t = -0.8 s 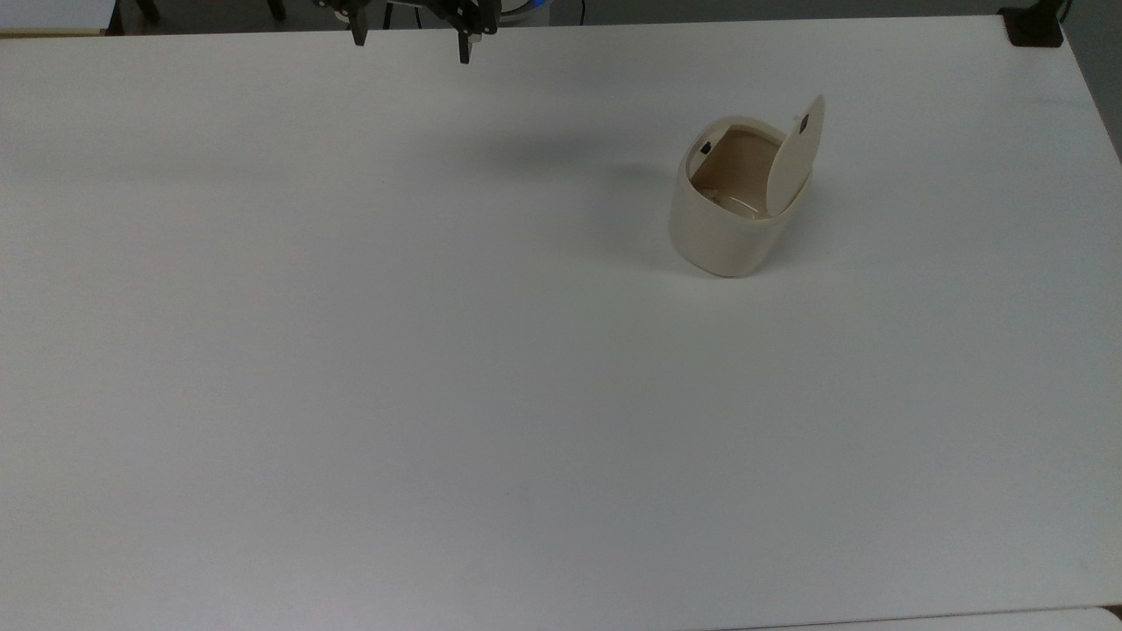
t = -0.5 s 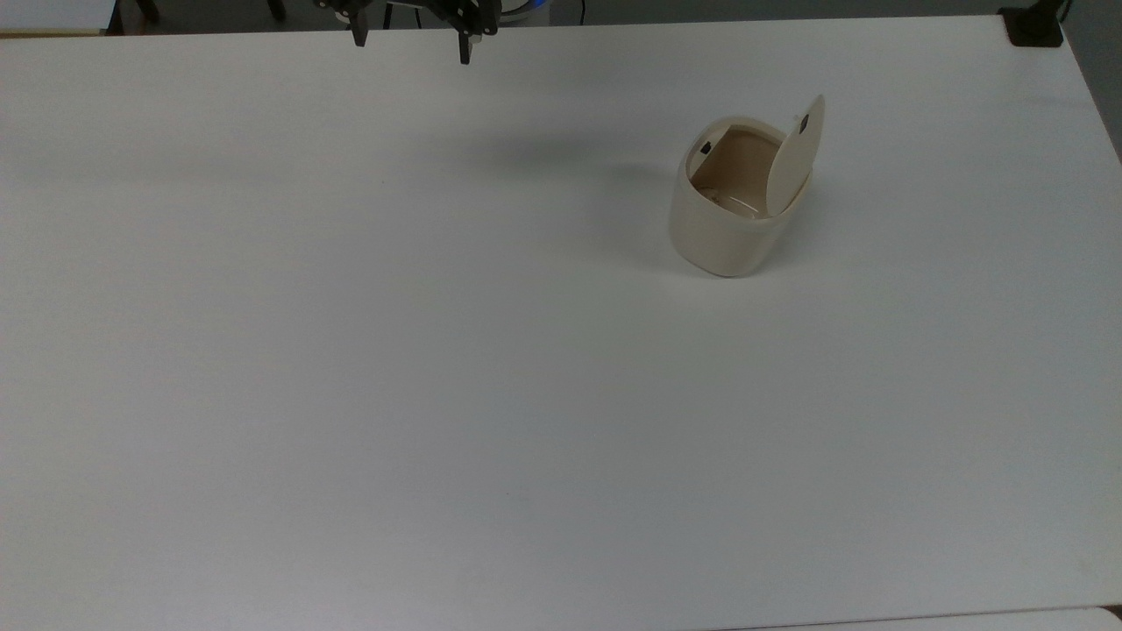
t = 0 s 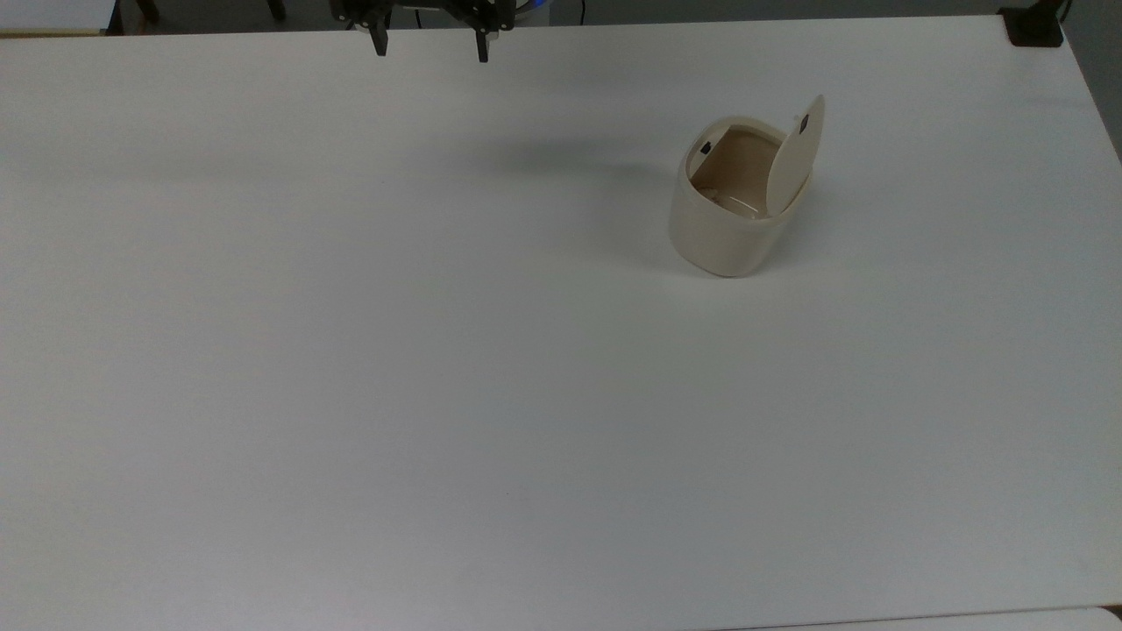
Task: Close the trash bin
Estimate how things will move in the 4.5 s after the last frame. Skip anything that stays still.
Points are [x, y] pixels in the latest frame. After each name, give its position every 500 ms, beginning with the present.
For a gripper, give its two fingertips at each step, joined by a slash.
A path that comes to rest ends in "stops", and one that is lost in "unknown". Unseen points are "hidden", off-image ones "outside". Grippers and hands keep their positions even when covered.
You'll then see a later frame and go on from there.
gripper: [388, 44]/[481, 52] [518, 86]/[570, 78] [711, 160]/[712, 160] [813, 149]/[814, 149] [815, 158]/[816, 158] [736, 143]/[737, 143] [702, 152]/[703, 152] [699, 156]/[700, 155] [705, 163]/[706, 163] [679, 139]/[680, 139]

